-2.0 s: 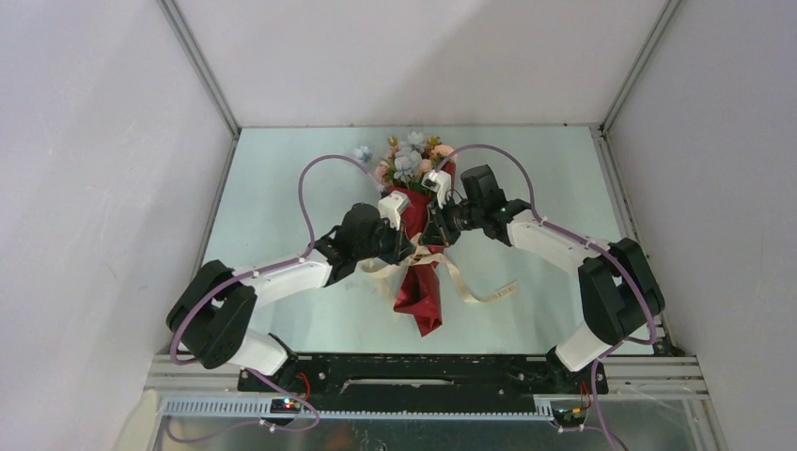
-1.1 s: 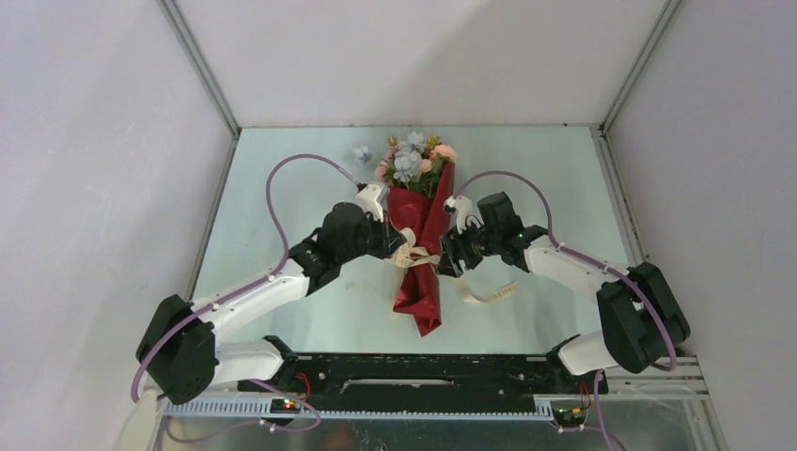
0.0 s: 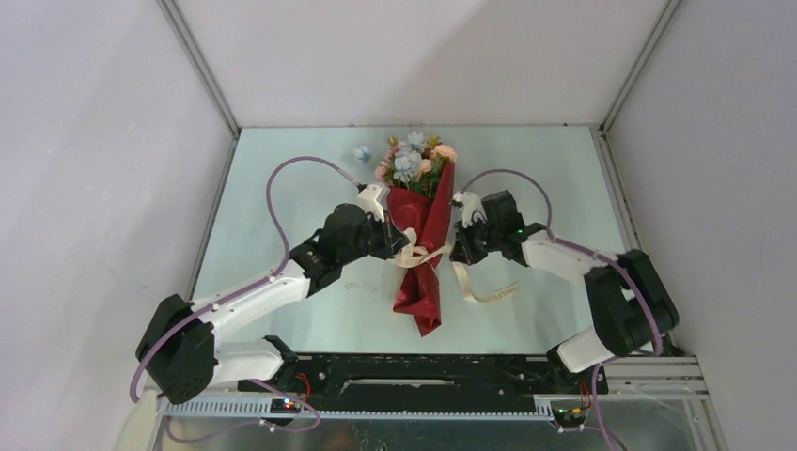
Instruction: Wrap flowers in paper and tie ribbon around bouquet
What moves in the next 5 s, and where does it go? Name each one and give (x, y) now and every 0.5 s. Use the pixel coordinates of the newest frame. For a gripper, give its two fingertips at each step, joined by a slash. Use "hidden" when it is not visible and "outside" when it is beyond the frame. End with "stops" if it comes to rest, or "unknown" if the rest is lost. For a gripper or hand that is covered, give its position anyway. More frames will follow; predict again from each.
cream ribbon: (431, 263) (439, 263) (449, 265) (449, 267) (448, 268) (446, 270) (444, 273) (441, 275) stops
robot's left gripper: (408, 239)/(408, 239) (416, 250)/(416, 250) (445, 239)/(445, 239) (453, 245)/(453, 245) (436, 250)/(436, 250) (414, 270)/(414, 270) (397, 291)/(406, 293) (393, 256)/(420, 266) (415, 240)/(434, 249) (427, 255)/(435, 258) (434, 259)/(435, 259)
robot's right gripper: (451, 257)/(451, 257) (487, 258)/(487, 258) (508, 251)/(508, 251) (510, 254)/(510, 254) (509, 257)/(509, 257) (505, 262)/(505, 262) (500, 270)/(500, 270) (486, 277)/(503, 271) (462, 272)/(469, 251) (461, 270)/(462, 252) (462, 264)/(461, 247)

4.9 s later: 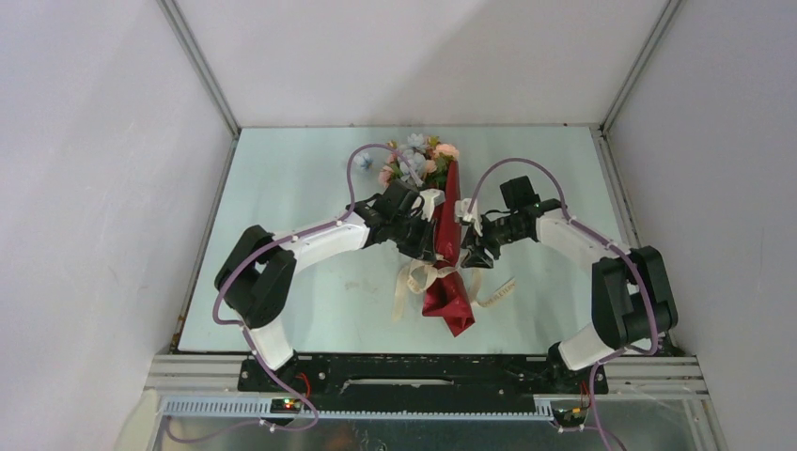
robot's left gripper: (433, 259)/(434, 259) (438, 257)/(438, 257) (441, 255)/(441, 255) (442, 252)/(442, 252) (436, 255)/(442, 256) (435, 257)/(436, 257) (444, 250)/(444, 250) (446, 250)/(446, 250) (446, 254)/(446, 254) (440, 255)/(446, 255) (422, 242)/(436, 243)
robot's right gripper: (462, 265)/(462, 248) (465, 273)/(463, 258) (462, 263)/(462, 263) (455, 262)/(455, 262) (458, 268)/(458, 268) (455, 268)/(455, 268) (448, 261)/(448, 261) (444, 255)/(444, 255) (441, 260)/(441, 260) (439, 260)/(439, 260) (434, 260)/(434, 260)

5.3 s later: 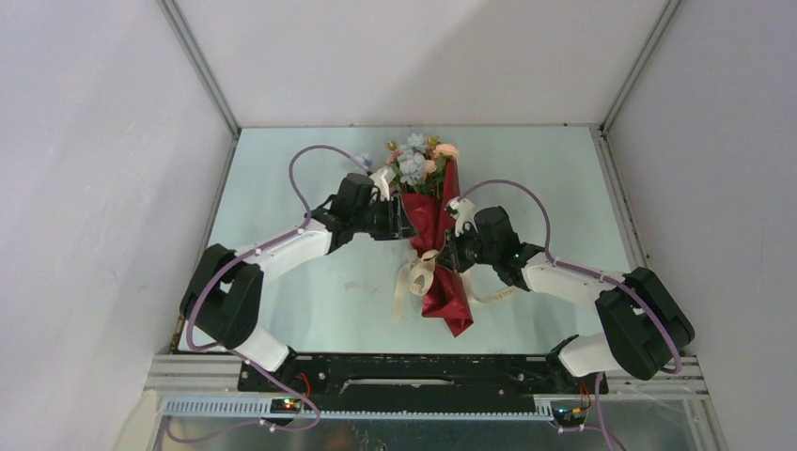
robot's left gripper: (407, 235)/(417, 234) (426, 253)/(433, 254) (433, 254)/(440, 255) (439, 258)/(439, 258) (433, 249)/(433, 249) (429, 251)/(429, 251) (434, 254)/(434, 254) (432, 256)/(432, 256) (426, 255)/(428, 255) (427, 255)/(436, 258) (433, 258)/(433, 258)
robot's right gripper: (435, 260)/(435, 260) (435, 260)/(435, 260) (437, 258)/(437, 258) (437, 257)/(437, 257) (436, 258)/(442, 253) (435, 266)/(445, 258) (449, 273)/(456, 261) (450, 268)/(456, 254) (443, 264)/(447, 251) (446, 263)/(446, 263) (446, 255)/(446, 255)

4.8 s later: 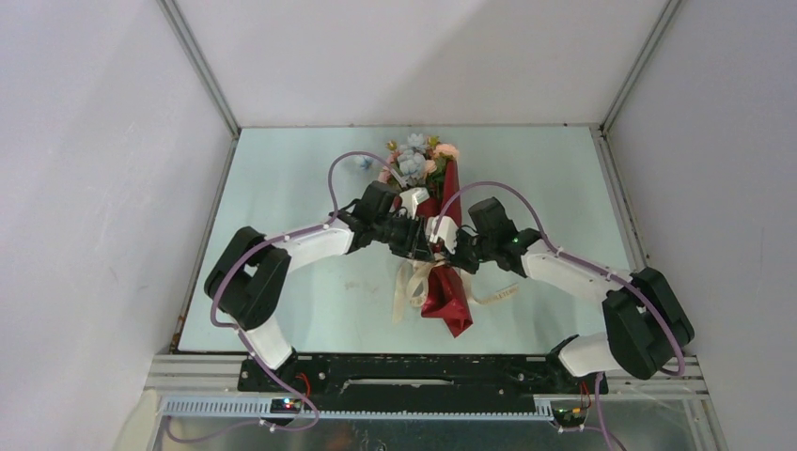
robot's left gripper: (430, 258)/(434, 260) (437, 253)/(437, 253) (441, 246)/(441, 246) (441, 244)/(441, 244) (427, 245)/(437, 246) (414, 244)/(415, 244) (427, 255)/(429, 256) (420, 240)/(424, 241) (428, 246)/(431, 247) (428, 255)/(430, 255) (434, 253)/(435, 253)
robot's right gripper: (446, 262)/(446, 262) (440, 257)/(440, 257) (438, 258)/(438, 258) (438, 253)/(438, 253) (438, 247)/(438, 247) (438, 248)/(438, 248) (437, 249)/(437, 249) (438, 250)/(438, 250) stops

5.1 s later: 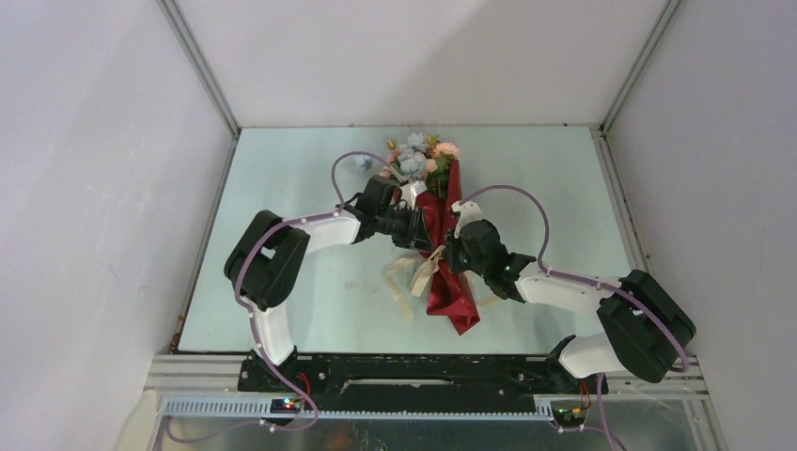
robot's left gripper: (434, 251)/(435, 251) (437, 254)/(440, 254) (436, 245)/(442, 246) (433, 252)/(440, 255) (435, 256)/(435, 256) (443, 247)/(443, 247) (426, 254)/(433, 257) (433, 255)/(433, 255) (444, 254)/(444, 254) stops

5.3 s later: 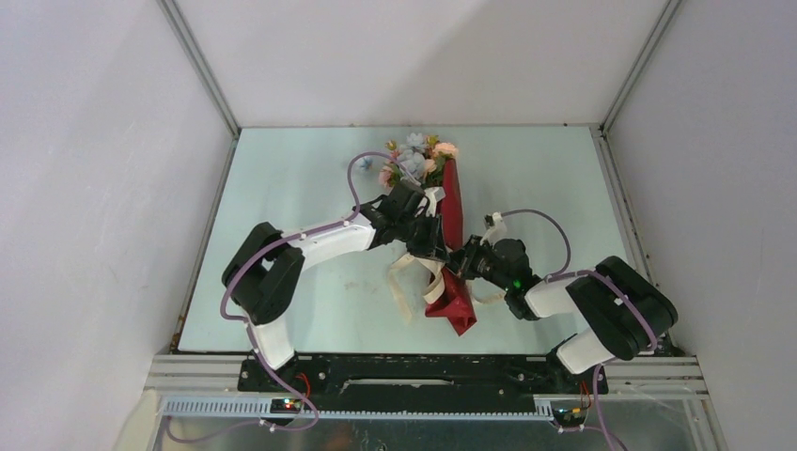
robot's left gripper: (445, 260)/(449, 260) (424, 239)/(442, 242) (421, 252)/(429, 253) (432, 253)/(440, 254) (440, 255)/(446, 256) (438, 258)/(444, 259) (445, 262)/(445, 262) (438, 255)/(438, 255) stops
robot's right gripper: (439, 257)/(439, 257) (437, 256)/(437, 256) (438, 257)/(438, 257) (440, 258)/(440, 258) (440, 258)/(440, 258) (441, 257)/(441, 257) (442, 257)/(442, 257) (442, 255)/(447, 254) (442, 264)/(456, 261) (429, 280)/(445, 280) (429, 275)/(448, 277)

